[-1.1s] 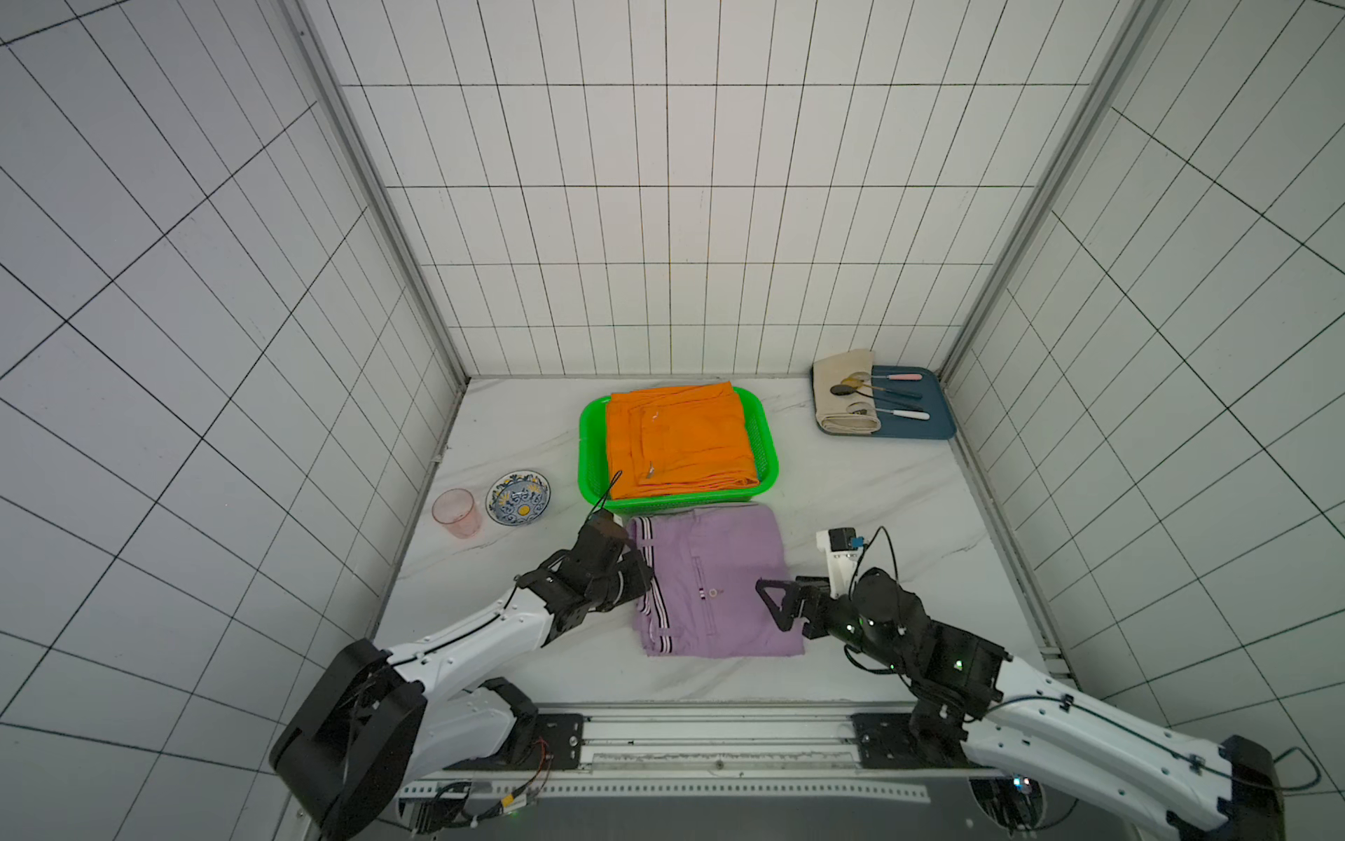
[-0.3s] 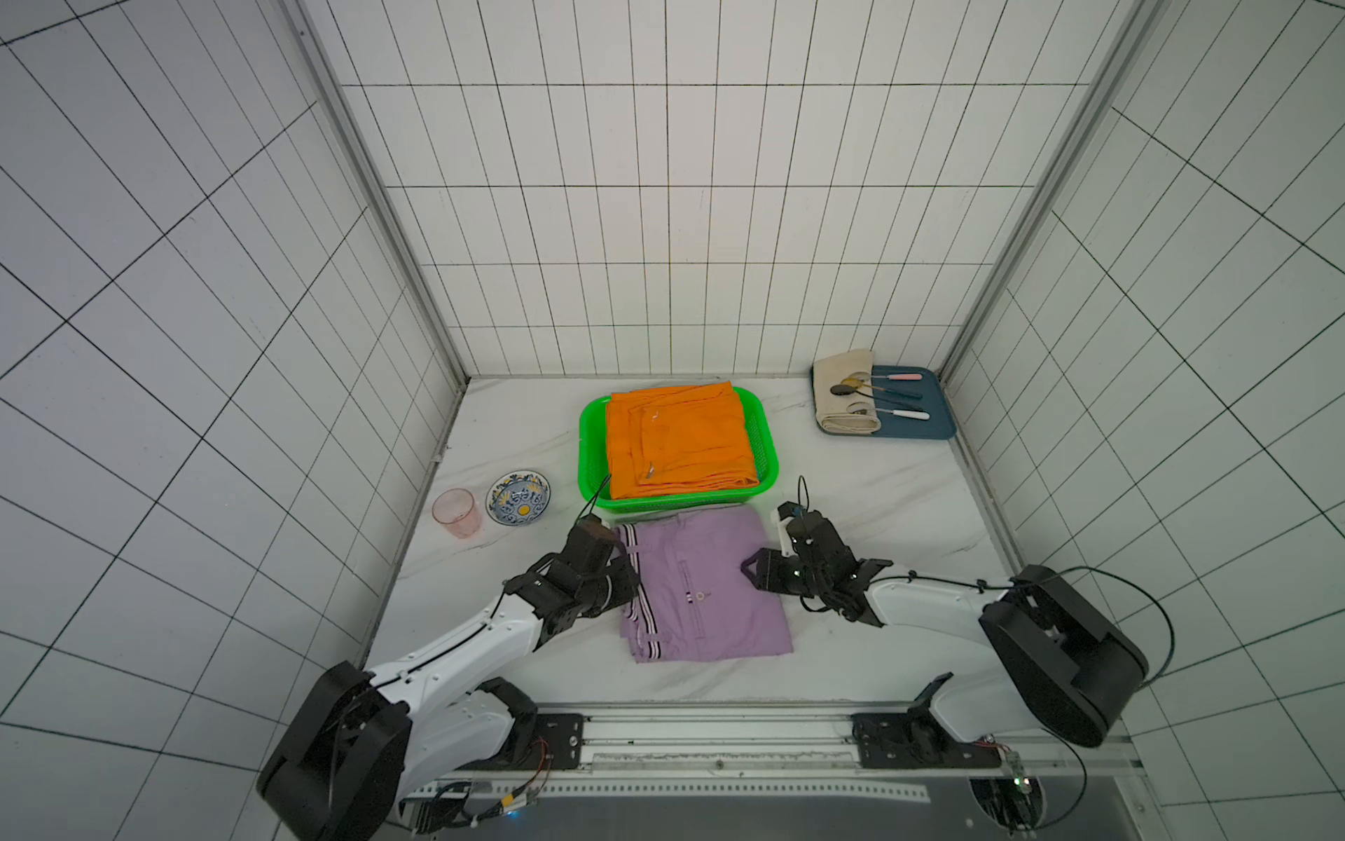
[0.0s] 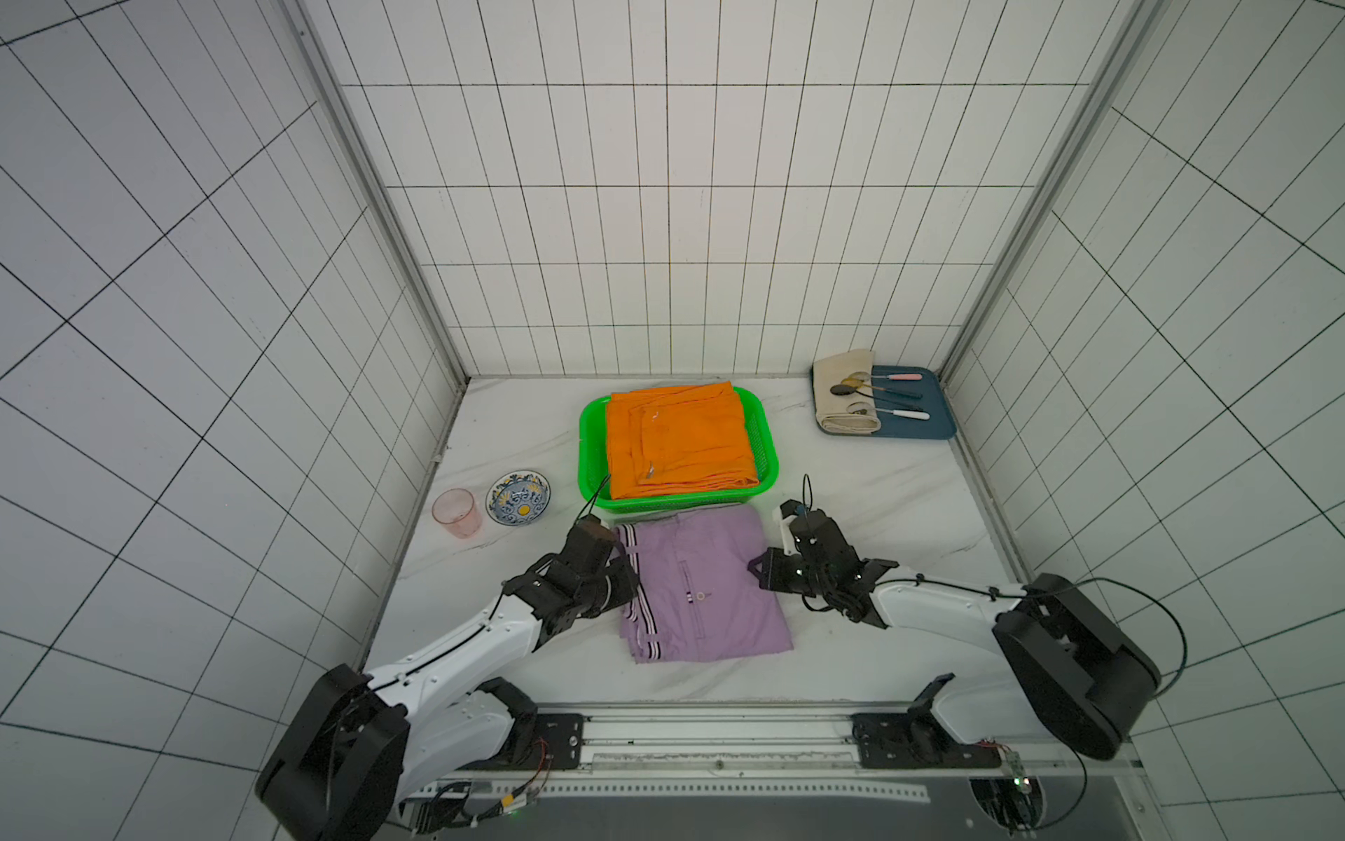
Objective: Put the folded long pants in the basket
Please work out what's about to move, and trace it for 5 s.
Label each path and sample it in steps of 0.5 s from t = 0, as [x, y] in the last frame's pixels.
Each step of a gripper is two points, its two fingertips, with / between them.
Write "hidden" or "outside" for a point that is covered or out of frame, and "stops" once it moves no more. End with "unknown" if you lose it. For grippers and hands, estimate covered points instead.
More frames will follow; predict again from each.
folded purple pants: [702, 584] [692, 557] [693, 463] [693, 429] [687, 435] stops
robot's left gripper: [633, 582]/[637, 580] [622, 548]/[625, 547] [614, 458]/[616, 456] [628, 422]/[629, 419] [626, 439]/[627, 436] [613, 435]/[615, 432] [597, 439]/[608, 420] [633, 426]/[634, 425] [639, 463]/[639, 463] [623, 422]/[623, 421] [631, 404]/[632, 403]
robot's right gripper: [751, 565]/[753, 566] [752, 544]/[754, 544] [759, 446]/[762, 445] [751, 408]/[753, 409] [741, 426]/[743, 427] [731, 413]/[733, 414] [739, 417]/[749, 420] [740, 408]/[755, 409] [723, 458]/[731, 459] [734, 411]/[744, 411] [724, 405]/[731, 406]

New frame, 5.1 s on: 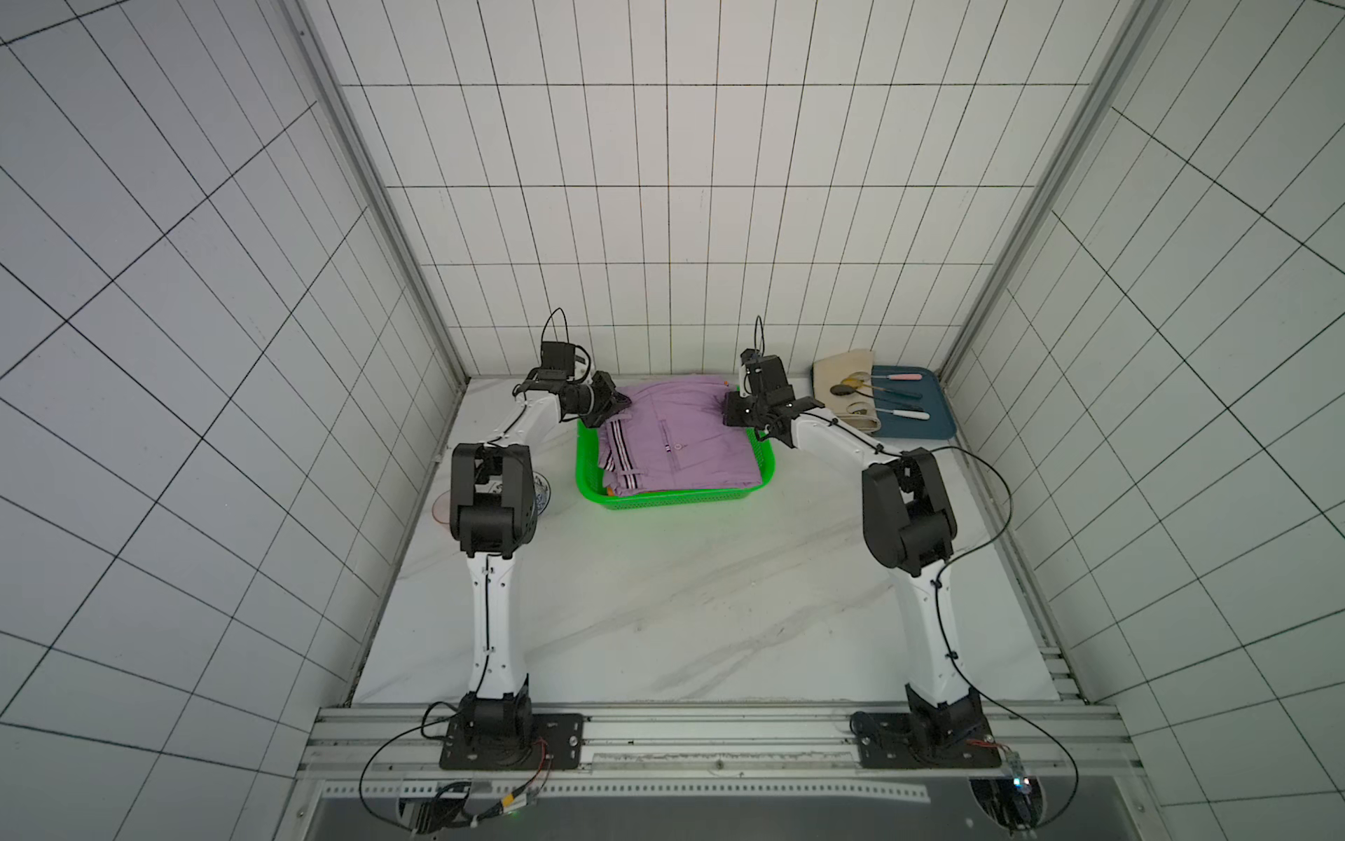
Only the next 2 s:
robot's left gripper: [630, 401]/[630, 401] [603, 424]/[623, 399] [508, 487]/[545, 461] [487, 515]/[533, 490] [490, 489]/[539, 472]
robot's right gripper: [724, 405]/[731, 406] [739, 393]/[774, 394] [822, 431]/[880, 432] [879, 483]/[934, 488] [901, 479]/[955, 494]

